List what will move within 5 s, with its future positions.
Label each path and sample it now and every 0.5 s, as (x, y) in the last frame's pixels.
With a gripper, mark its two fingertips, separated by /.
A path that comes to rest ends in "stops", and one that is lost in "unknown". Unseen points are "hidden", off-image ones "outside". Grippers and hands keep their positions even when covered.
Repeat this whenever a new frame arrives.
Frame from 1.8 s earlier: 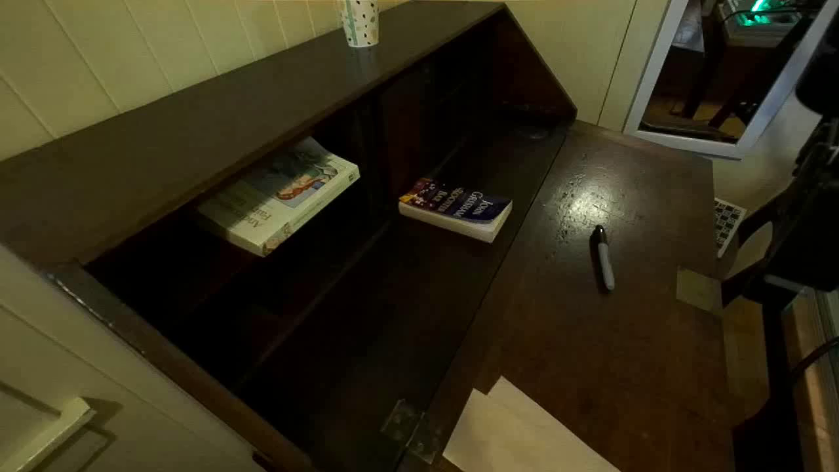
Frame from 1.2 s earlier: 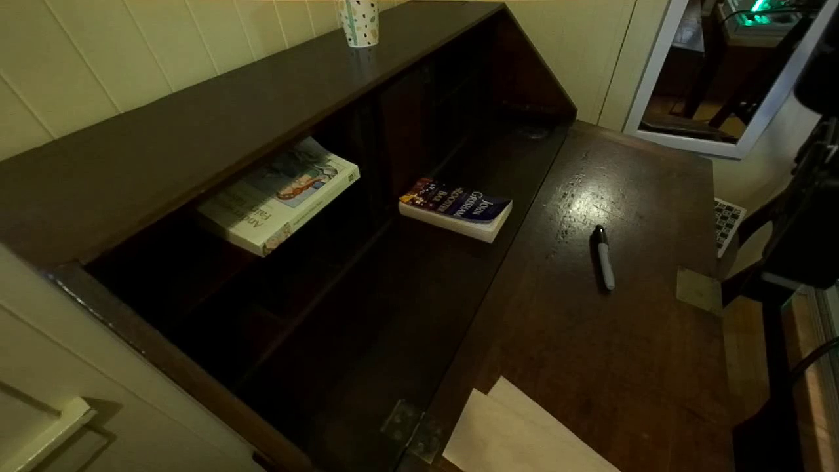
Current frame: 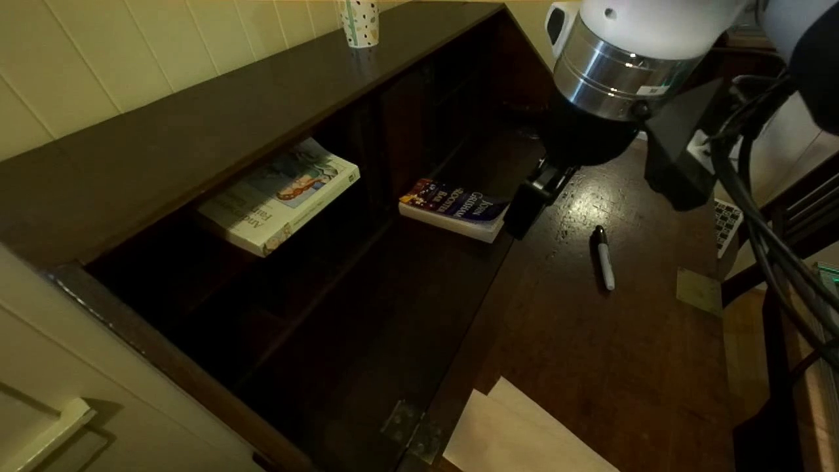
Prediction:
dark blue paperback book: (455, 208) (455, 208) (455, 208) (455, 208) (455, 208) (454, 208) (455, 206) (457, 203) (456, 211) (450, 222) (443, 233)
gripper: (551, 190)/(516, 231) (553, 188)/(521, 231) (542, 180)/(517, 225) (501, 189)/(479, 233) (486, 199)/(467, 237) (476, 211)/(467, 231) (473, 213)/(467, 224) (474, 212)/(467, 220) (469, 219)/(461, 226) (457, 231)/(450, 239) (455, 235)/(449, 244)

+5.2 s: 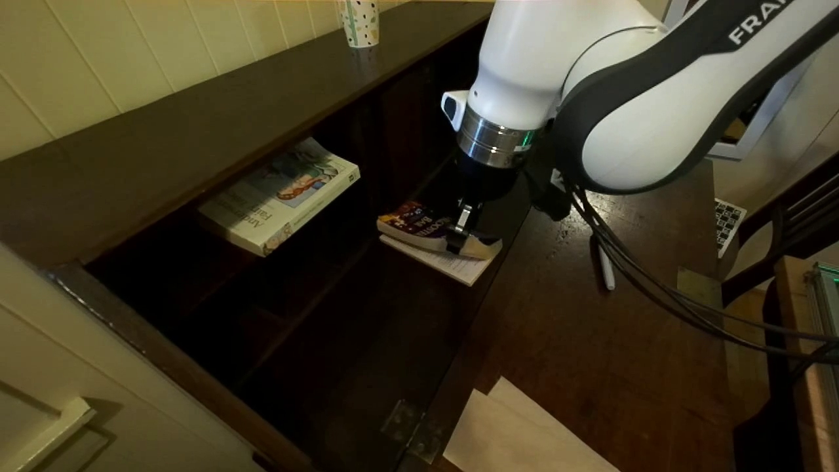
dark blue paperback book: (440, 237) (452, 232) (463, 227) (462, 225) (461, 224) (462, 224) (462, 223) (463, 223) (465, 221) (464, 218) (453, 214)
gripper: (457, 240)/(453, 249) (484, 242)/(482, 253) (483, 228)/(481, 240) (484, 213)/(482, 228) (486, 195)/(479, 240) (499, 182)/(492, 237) (500, 183)/(493, 237) (504, 198)/(499, 251) (513, 196)/(507, 244) (506, 221)/(505, 242) (488, 220)/(488, 231)

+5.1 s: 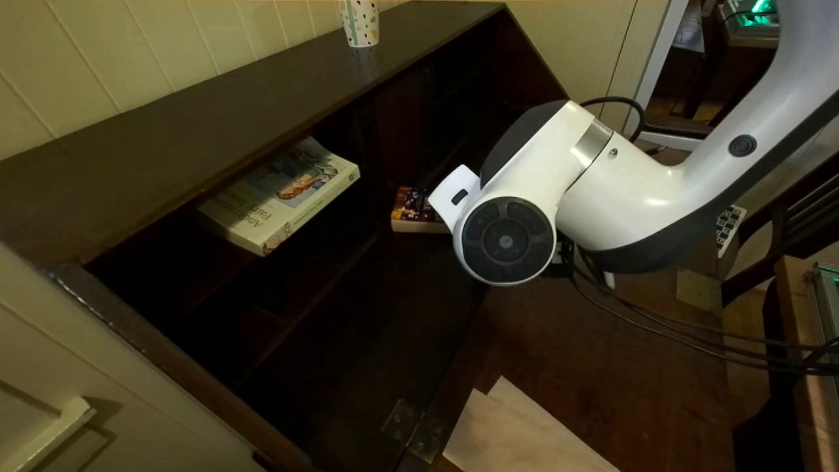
dark blue paperback book: (450, 212) (446, 214) (432, 221) (429, 225) (429, 226) (429, 226) (429, 225) (431, 223) (434, 220) (434, 218) (427, 229)
gripper: (485, 219)/(485, 230) (479, 222)/(480, 233) (457, 239)/(458, 251) (454, 243)/(458, 271) (455, 228)/(464, 278) (455, 213)/(460, 264) (446, 210)/(448, 260) (447, 215)/(448, 248) (447, 223)/(448, 237) (445, 223)/(445, 237) (435, 239)/(435, 254)

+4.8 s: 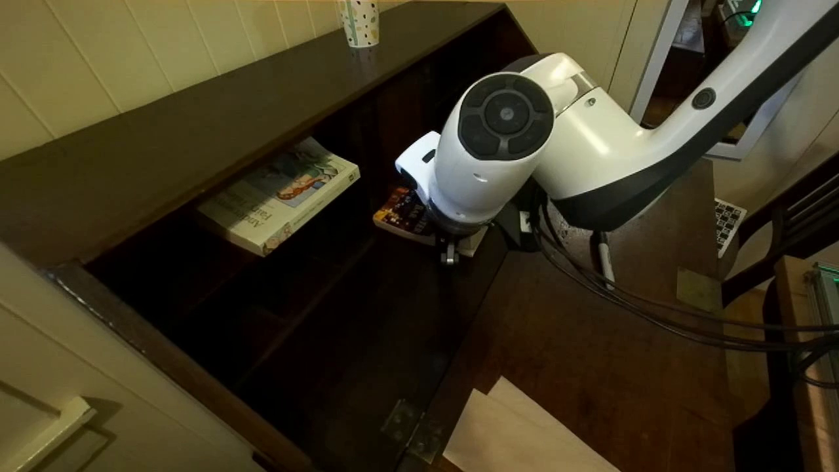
dark blue paperback book: (431, 220) (422, 242) (417, 254) (418, 254) (418, 254) (418, 254) (419, 254) (419, 253) (421, 253) stops
gripper: (439, 229)/(439, 244) (435, 251)/(436, 266) (429, 257)/(430, 274) (424, 243)/(424, 261) (435, 221)/(435, 263) (429, 221)/(431, 277) (428, 227)/(432, 283) (435, 225)/(439, 280) (443, 221)/(446, 276) (445, 207)/(445, 262) (458, 191)/(455, 245)

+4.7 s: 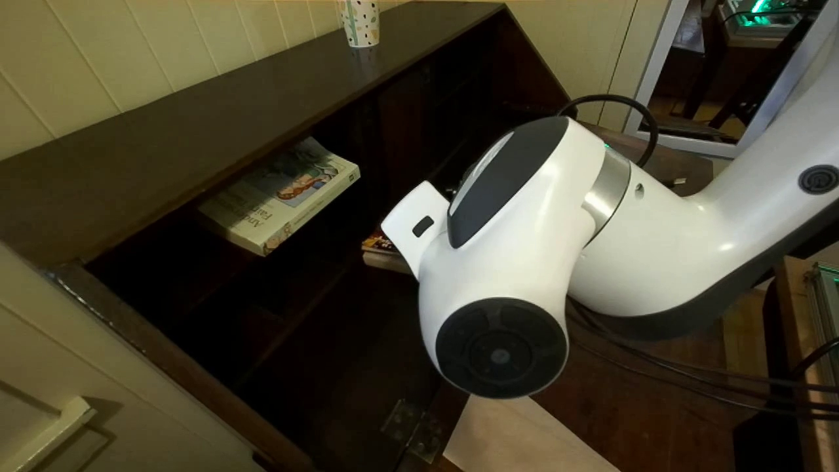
dark blue paperback book: (425, 249) (426, 247) (428, 245) (430, 243) (427, 253) (421, 270) (421, 269) (419, 256) (407, 251) (393, 239) (379, 219)
gripper: (449, 197)/(447, 253) (463, 188)/(459, 241) (461, 203)/(458, 239) (458, 230)/(457, 238) (455, 237)/(455, 238) (450, 253)/(450, 254) (456, 240)/(456, 242) (458, 222)/(457, 224) (452, 211)/(451, 213) (446, 194)/(446, 196) (431, 164)/(431, 166)

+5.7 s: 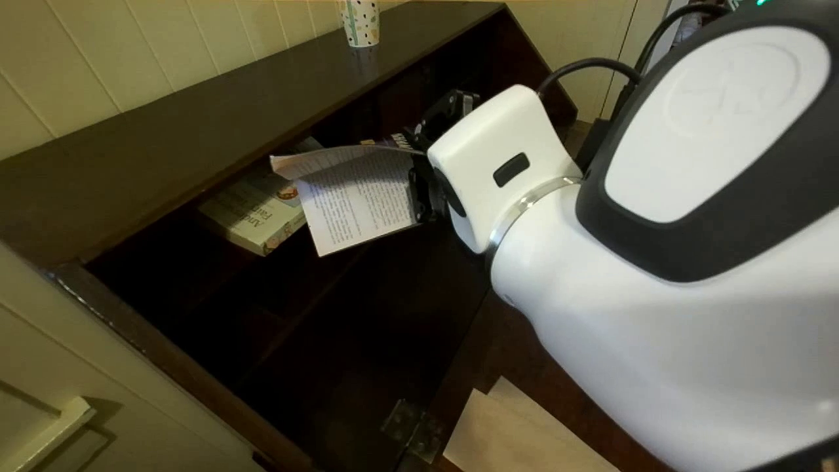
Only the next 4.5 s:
dark blue paperback book: (361, 191) (346, 188) (333, 190) (320, 194) (308, 199) (295, 205) (289, 199) (285, 190) (278, 184) (270, 180)
white illustrated book: (278, 194) (278, 194) (272, 192) (266, 189) (263, 187) (261, 186) (258, 184) (254, 181) stops
gripper: (409, 131)/(408, 133) (389, 125)/(388, 127) (371, 123)/(370, 125) (359, 141)/(359, 143) (338, 125)/(337, 127) (328, 139)/(328, 140) (331, 138)/(331, 140) (322, 134)/(322, 135) (314, 133)/(313, 135) (308, 129)/(308, 130)

